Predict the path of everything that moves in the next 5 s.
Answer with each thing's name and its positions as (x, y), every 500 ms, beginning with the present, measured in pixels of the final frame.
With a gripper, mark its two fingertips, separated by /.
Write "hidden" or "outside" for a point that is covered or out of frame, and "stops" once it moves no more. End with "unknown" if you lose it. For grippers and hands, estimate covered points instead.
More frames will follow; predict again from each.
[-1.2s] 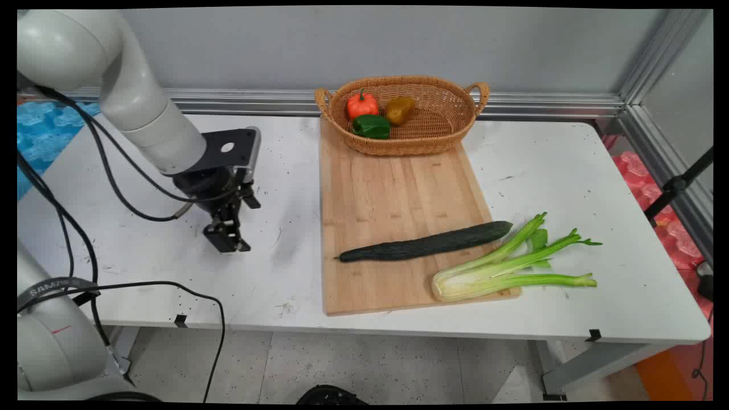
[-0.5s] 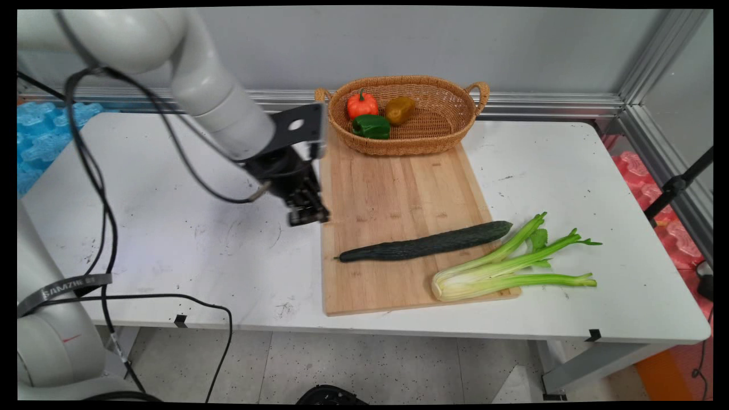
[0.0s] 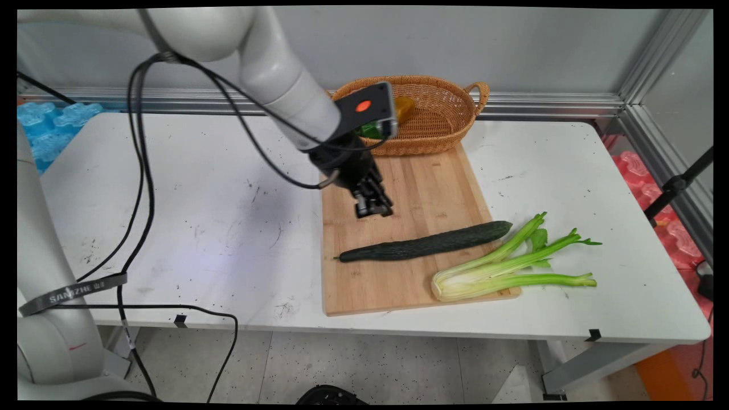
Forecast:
dark green cucumber: (428, 244) (428, 244) (428, 244) (428, 244) (428, 244) (428, 243) (427, 243) (429, 238) (441, 208) (452, 165) (464, 121)
black two-finger gripper: (387, 215)/(391, 204) (417, 226)/(413, 190) (435, 233)/(429, 191) (439, 243)/(437, 200) (442, 247)/(440, 208) (443, 251)/(441, 215) (442, 254)/(441, 223) (444, 249)/(442, 226) (456, 217)/(452, 197) (468, 175)/(462, 154) (478, 130)/(472, 110)

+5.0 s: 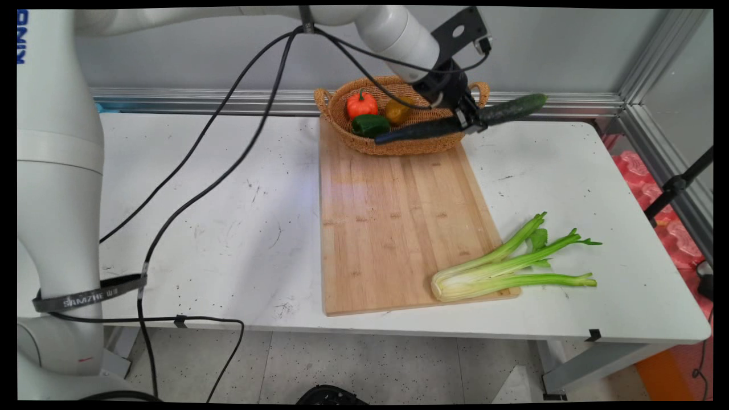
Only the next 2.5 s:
dark green cucumber: (464, 121) (460, 107) (455, 107) (451, 109) (449, 112) (445, 112)
black two-finger gripper: (478, 130)/(472, 110) (475, 117)/(470, 98) (469, 116)/(465, 98) (465, 118)/(462, 100) (462, 121)/(459, 102) (458, 122)/(456, 104)

